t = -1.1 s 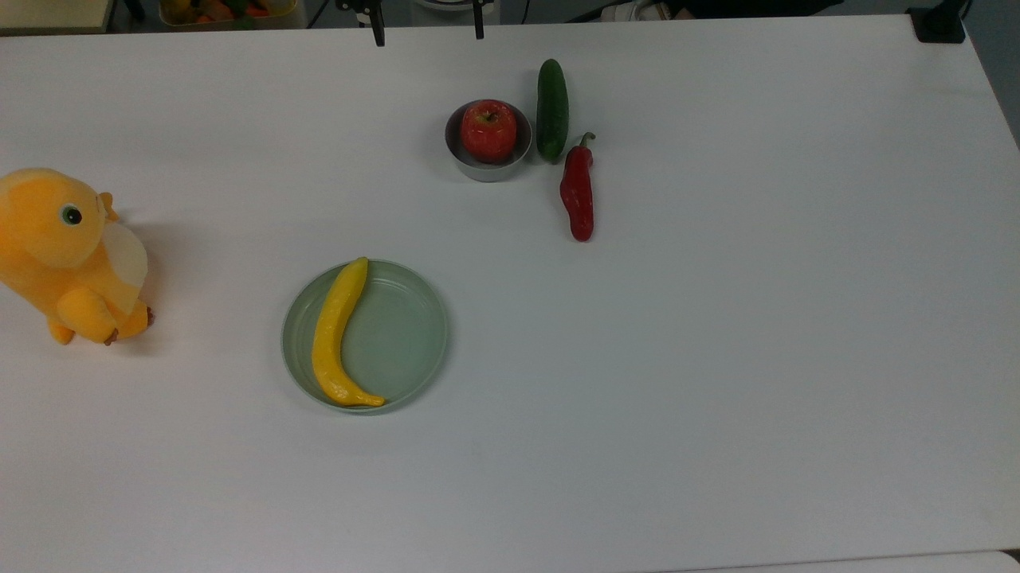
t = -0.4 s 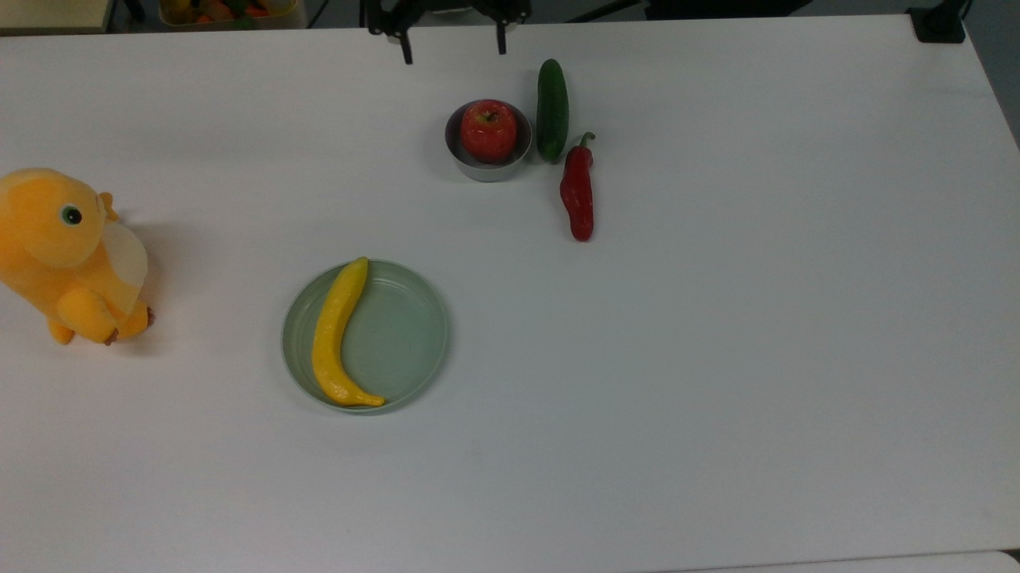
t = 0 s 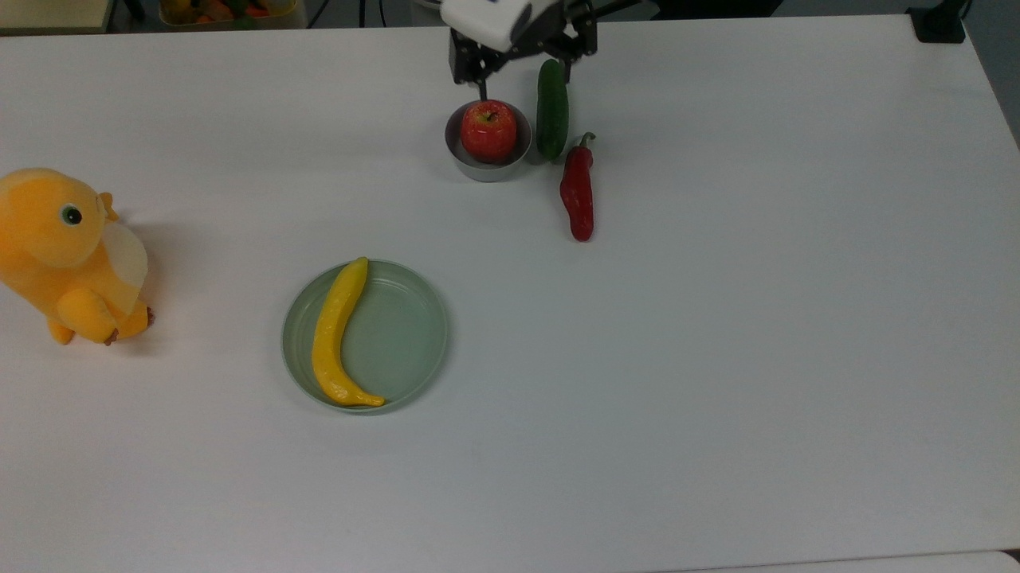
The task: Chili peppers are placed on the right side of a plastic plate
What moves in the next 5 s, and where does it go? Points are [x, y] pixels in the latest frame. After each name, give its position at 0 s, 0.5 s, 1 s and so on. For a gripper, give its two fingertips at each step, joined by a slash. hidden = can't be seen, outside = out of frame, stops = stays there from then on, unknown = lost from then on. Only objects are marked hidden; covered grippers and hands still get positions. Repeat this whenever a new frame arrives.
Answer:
red chili pepper: [579, 189] [579, 189] [579, 189] [579, 189] [580, 189] [585, 190] [585, 192] [573, 195] [522, 185] [414, 181] [301, 207]
gripper: [483, 96]/[558, 80] [526, 157]/[594, 144] [539, 198]/[605, 188] [547, 215]/[612, 208] [557, 216]/[620, 210] [575, 219]/[602, 216] [573, 222]/[600, 219] [563, 226]/[592, 223] [509, 205]/[542, 204] [407, 209]/[442, 207] [276, 231]/[312, 229]

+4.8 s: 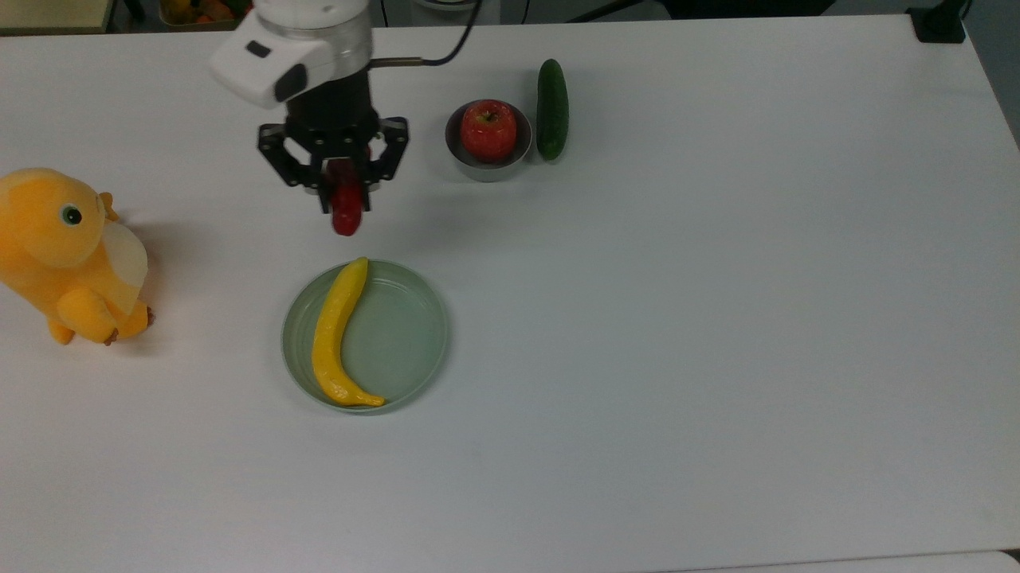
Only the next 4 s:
red chili pepper: [344, 180] [258, 239] [245, 287] [247, 310] [252, 321] stops
gripper: [329, 209]/[364, 207] [240, 277]/[276, 276] [228, 331]/[261, 329] [230, 351]/[264, 349] [192, 343]/[264, 341] [154, 271]/[252, 273] [249, 89]/[347, 91] [349, 16]/[439, 13] [380, 36]/[466, 22]

